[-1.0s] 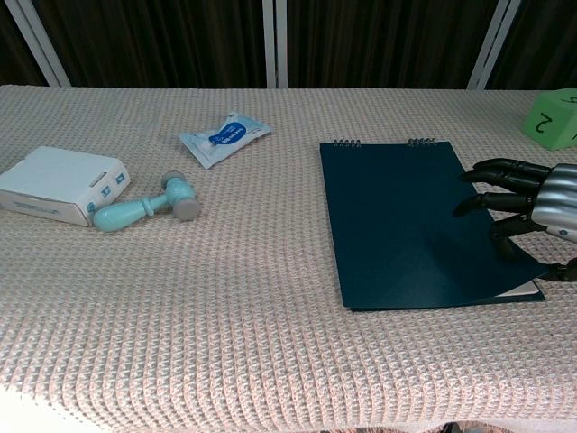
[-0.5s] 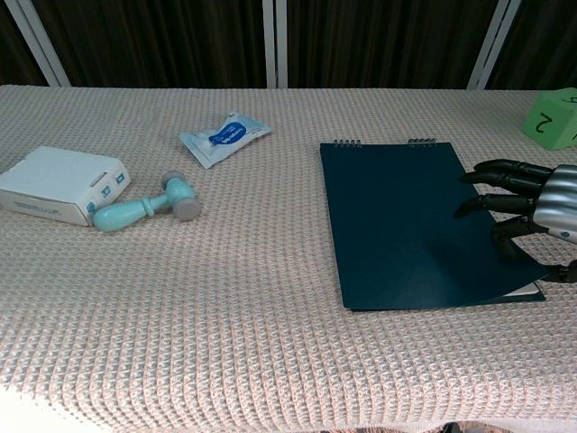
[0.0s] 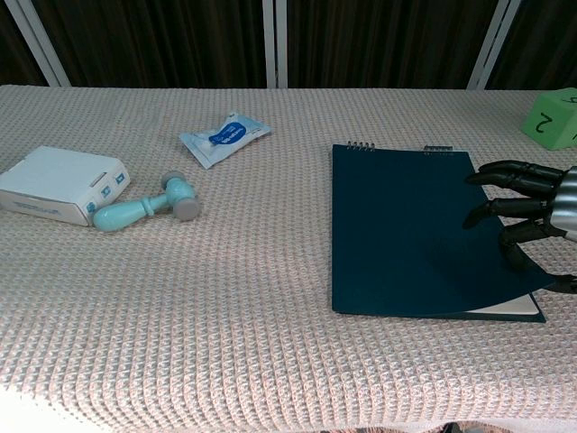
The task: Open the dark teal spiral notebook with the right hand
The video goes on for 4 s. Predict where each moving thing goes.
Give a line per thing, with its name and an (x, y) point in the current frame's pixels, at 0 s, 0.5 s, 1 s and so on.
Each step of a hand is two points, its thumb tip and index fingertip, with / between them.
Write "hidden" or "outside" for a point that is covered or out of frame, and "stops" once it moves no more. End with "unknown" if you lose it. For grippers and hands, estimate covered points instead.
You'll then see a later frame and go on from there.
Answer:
dark teal spiral notebook: (422, 232) (435, 247) (451, 268) (446, 239) (449, 204) (452, 210) (450, 236) (449, 244) (449, 244)
right robot hand: (537, 282)/(519, 267) (550, 288)/(538, 272) (553, 247)/(554, 235) (503, 101)/(508, 89) (495, 19)/(496, 22) (505, 19)/(504, 30) outside outside outside

